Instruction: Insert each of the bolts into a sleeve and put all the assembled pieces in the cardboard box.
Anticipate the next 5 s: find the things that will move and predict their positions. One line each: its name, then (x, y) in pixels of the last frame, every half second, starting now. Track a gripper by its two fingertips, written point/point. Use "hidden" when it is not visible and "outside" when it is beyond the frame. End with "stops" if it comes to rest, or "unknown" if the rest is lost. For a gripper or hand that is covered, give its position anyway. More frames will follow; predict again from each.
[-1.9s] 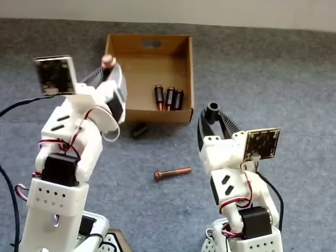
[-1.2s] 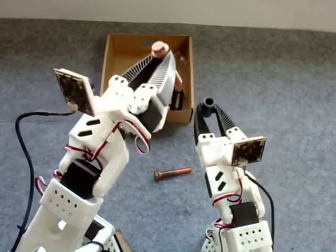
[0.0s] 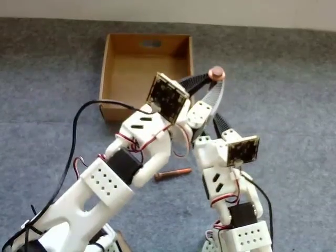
copper bolt: (212, 86) (211, 85) (208, 83) (208, 82) (210, 86) (213, 89) (213, 91) (211, 90) (209, 90) (209, 94) (209, 98)
left gripper: (211, 77)/(222, 80) (209, 76)/(220, 79) (204, 73)/(216, 76) (204, 72)/(216, 76) (207, 76)/(219, 80) (211, 80)/(222, 83) (212, 82)/(223, 86) (207, 80)/(219, 83) (205, 81)/(216, 83) (206, 84)/(217, 87) (207, 88)/(218, 91)

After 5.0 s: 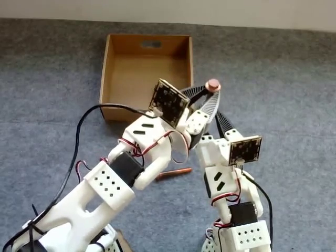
copper bolt: (209, 98) (209, 103) (208, 104) (206, 110) (205, 117) (205, 117) (209, 107) (178, 78) (160, 77) (150, 83) (146, 92)
black sleeve: hidden hidden hidden (207, 114) (206, 115) (206, 115) (211, 105) (178, 77) (159, 74) (149, 80) (145, 90)
left gripper: (207, 88)/(218, 91) (209, 95)/(219, 98) (207, 96)/(218, 99) (202, 101)/(212, 107) (188, 107)/(202, 112) (100, 128)/(113, 127) (92, 144)/(102, 145) (92, 150)/(102, 151) stops
right gripper: (203, 112)/(217, 112) (202, 114)/(216, 114) (201, 114)/(215, 114) (200, 113)/(214, 112) (199, 113)/(214, 113) (199, 113)/(214, 113) (203, 101)/(219, 102) (171, 78)/(186, 76) (154, 78)/(166, 76) (144, 85)/(156, 82) (141, 95)/(152, 92)

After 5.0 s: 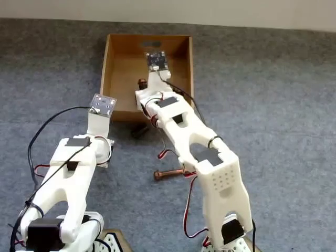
copper bolt: (146, 92) (149, 96) (152, 97) (152, 97) (151, 97) (151, 97) (151, 97) hidden hidden hidden hidden
black sleeve: (145, 90) (147, 92) hidden (151, 94) (150, 94) (150, 94) (150, 94) hidden hidden hidden hidden
left gripper: (92, 151)/(102, 152) (92, 151)/(102, 152) (92, 151)/(102, 152) (92, 151)/(102, 152) (92, 151)/(102, 152) (92, 151)/(102, 152) (92, 151)/(102, 152) (92, 151)/(102, 152) (92, 151)/(102, 152) (89, 150)/(99, 151) (83, 149)/(94, 149)
right gripper: (141, 95)/(152, 92) (143, 97)/(156, 94) (149, 92)/(164, 89) (166, 81)/(181, 79) (170, 80)/(186, 78) (160, 82)/(176, 80) (160, 86)/(176, 84) (160, 96)/(176, 93) (160, 106)/(176, 102) (154, 120)/(170, 115) (146, 137)/(161, 130)

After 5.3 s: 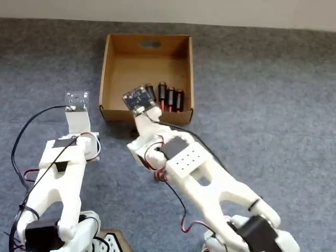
right gripper: (141, 148)/(155, 139) (135, 142)/(149, 133) (133, 137)/(146, 129) (139, 131)/(148, 125) (159, 145)/(169, 141) (210, 150)/(222, 149) (213, 153)/(222, 146) (218, 159)/(219, 149) (216, 162)/(218, 153) (212, 154)/(220, 147) (211, 149)/(221, 146)

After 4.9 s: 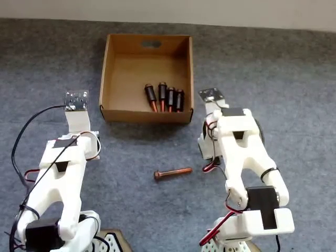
black sleeve: hidden hidden hidden hidden hidden (207, 132) (213, 128) (231, 123) stops
left gripper: (80, 148)/(91, 148) (80, 148)/(91, 148) (80, 148)/(91, 148) (80, 148)/(91, 148) (83, 148)/(94, 148) (86, 148)/(97, 149) (98, 141)/(109, 143) (129, 144)/(140, 149) (150, 162)/(160, 171) (155, 165)/(163, 175) (160, 168)/(165, 178)
right gripper: (211, 149)/(221, 145) (211, 152)/(221, 148) (211, 153)/(221, 149) (215, 152)/(226, 147) (210, 143)/(222, 140) (202, 133)/(215, 131) (206, 126)/(220, 124) (224, 121)/(238, 121) (226, 119)/(240, 120) stops

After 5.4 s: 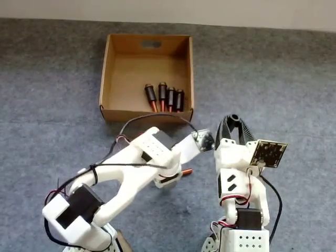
copper bolt: (173, 174) (157, 170) (132, 162) (131, 177) (131, 177) (130, 170) (130, 177) (132, 188) stops
left gripper: (164, 171)/(167, 181) (147, 167)/(149, 176) (119, 156)/(118, 171) (121, 149)/(121, 164) (122, 165)/(132, 179) (118, 166)/(131, 173) (119, 164)/(129, 172) (122, 163)/(129, 176) (122, 181)/(128, 195) (121, 186)/(127, 197) (122, 186)/(127, 194)

